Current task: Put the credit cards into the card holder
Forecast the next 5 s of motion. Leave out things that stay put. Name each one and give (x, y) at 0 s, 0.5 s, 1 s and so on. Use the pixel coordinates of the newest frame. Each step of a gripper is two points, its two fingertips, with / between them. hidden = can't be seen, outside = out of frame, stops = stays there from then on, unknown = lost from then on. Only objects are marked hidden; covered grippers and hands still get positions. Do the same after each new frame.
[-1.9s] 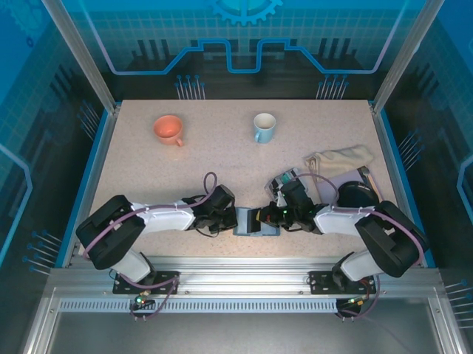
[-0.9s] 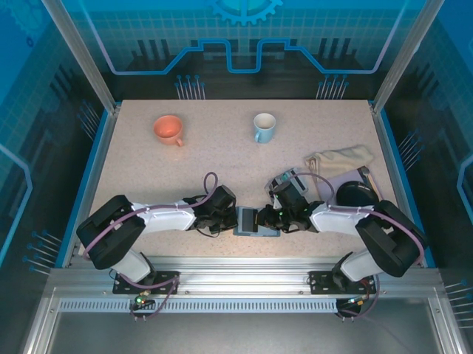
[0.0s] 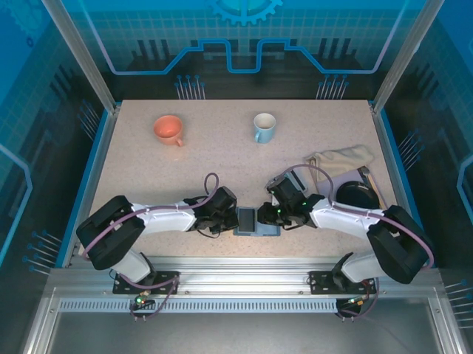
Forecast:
robot's left gripper: (233, 225)/(235, 224) (226, 220)/(233, 218) (252, 219)/(257, 218) (244, 211)/(250, 209) (236, 212)/(239, 210) (241, 216)/(242, 215) (243, 220)/(243, 220) (242, 220)/(243, 220) (240, 220)/(243, 220) (242, 217)/(247, 216) (243, 214)/(249, 213)
robot's right gripper: (259, 218)/(263, 218) (264, 222)/(268, 222) (264, 221)/(268, 222) (259, 218)/(265, 219) (248, 222)/(252, 222) (250, 222)/(253, 222) (256, 216)/(260, 217) (271, 224)/(275, 224) (276, 199)/(287, 200) (285, 178)/(301, 178) (280, 185)/(291, 182)

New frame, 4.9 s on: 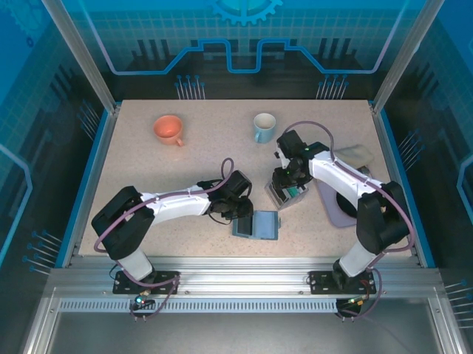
green credit card: (290, 187) (290, 187) (290, 187) (290, 187) (291, 187) (291, 187) (291, 187) (291, 187) (290, 186) (289, 184) (284, 178)
robot's left gripper: (243, 213)/(249, 212) (245, 213)/(253, 211) (254, 206)/(266, 203) (262, 198)/(274, 192) (265, 197)/(275, 191) (266, 197)/(276, 191) (266, 197)/(276, 191) (267, 197)/(276, 191) (267, 197)/(276, 191) (265, 197)/(276, 191) (254, 184)/(267, 174)
robot's right gripper: (279, 184)/(290, 182) (285, 179)/(296, 176) (288, 180)/(302, 176) (288, 180)/(306, 174) (288, 182)/(307, 176) (291, 180)/(306, 175) (292, 179)/(301, 176) (293, 179)/(297, 177) (291, 180)/(291, 180) (290, 177)/(290, 177) (294, 167)/(294, 167)

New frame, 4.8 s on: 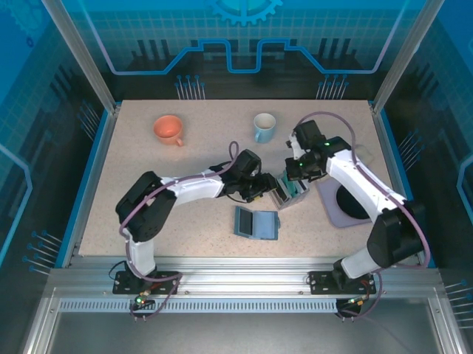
green credit card: (289, 182) (278, 172) (271, 167) (271, 169) (269, 173) (262, 193) (255, 218) (249, 223) stops
robot's left gripper: (261, 195)/(274, 188) (261, 174)/(270, 164) (269, 169)/(272, 164) (268, 171)/(272, 165) (266, 173)/(268, 170) (259, 187)/(259, 187) (250, 218)/(250, 218) stops
robot's right gripper: (291, 174)/(291, 174) (284, 164)/(284, 164) (279, 162)/(279, 162) (279, 163)/(279, 163) (279, 168)/(279, 168) (276, 185)/(282, 188) (274, 218)/(283, 217) (264, 219)/(267, 219) (269, 225)/(273, 225) stops

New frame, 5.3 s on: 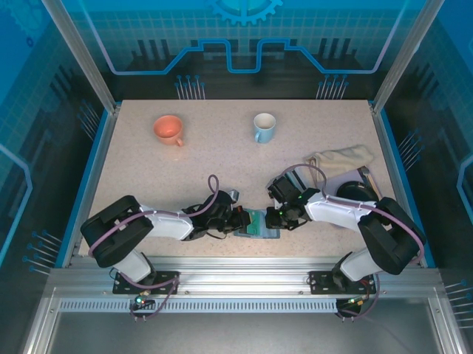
green credit card: (253, 223) (257, 223) (258, 223) (258, 224) (259, 224) (261, 225) stops
robot's right gripper: (270, 224)/(273, 224) (273, 221)/(279, 221) (280, 222)/(284, 222) (279, 223)/(282, 223) (278, 225)/(281, 225) (276, 225)/(279, 226) (277, 225)/(280, 226) (276, 225)/(280, 226) (276, 225)/(279, 226) (276, 225)/(279, 226) (289, 193)/(302, 195)

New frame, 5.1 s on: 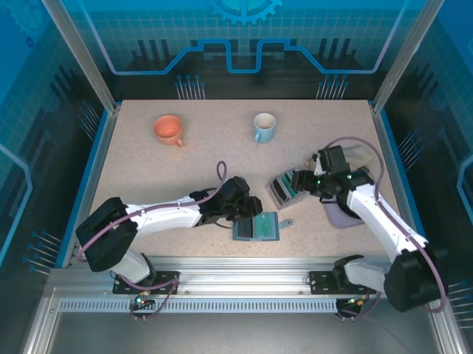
white credit card with black stripe: (299, 181) (299, 181) (293, 183) (291, 184) (291, 184) (291, 184) (291, 184) (291, 184) (291, 183) (289, 182) (288, 176)
clear plastic card box: (288, 189) (288, 189) (282, 190) (280, 190) stops
robot's left gripper: (248, 211)/(259, 208) (251, 197)/(263, 192) (255, 196)/(267, 190) (258, 196)/(267, 191) (259, 195)/(267, 191) (259, 195)/(267, 191) (260, 195)/(267, 191) (260, 195)/(267, 191) (260, 195)/(267, 191) (260, 195)/(267, 191) (254, 192)/(265, 188)
robot's right gripper: (295, 183)/(311, 188) (288, 177)/(304, 183) (282, 180)/(297, 186) (287, 181)/(304, 182) (290, 182)/(305, 179) (291, 185)/(305, 181) (293, 183)/(305, 180) (293, 183)/(302, 180) (295, 181)/(299, 180) (295, 178)/(295, 178) (291, 174)/(292, 174)

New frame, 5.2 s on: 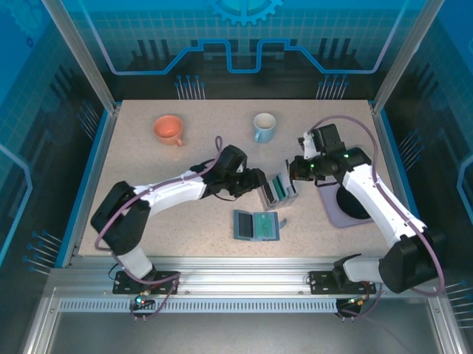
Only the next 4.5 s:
white credit card with black stripe: (288, 173) (274, 171) (273, 171) (277, 175) (279, 212) (277, 223) (275, 221) (272, 219) (267, 217) (263, 218)
robot's left gripper: (251, 189)/(264, 183) (264, 176)/(271, 168) (268, 172)/(269, 170) (260, 182)/(268, 176) (218, 217)/(233, 210) (224, 226)/(236, 222) (230, 230)/(234, 229) stops
robot's right gripper: (291, 172)/(291, 172) (279, 169)/(279, 169) (278, 169)/(279, 171) (283, 174)/(283, 174) (281, 219)/(281, 219) (282, 223)/(282, 223) (280, 223)/(280, 223) (277, 216)/(277, 216) (272, 217)/(272, 217) (269, 215)/(270, 215)

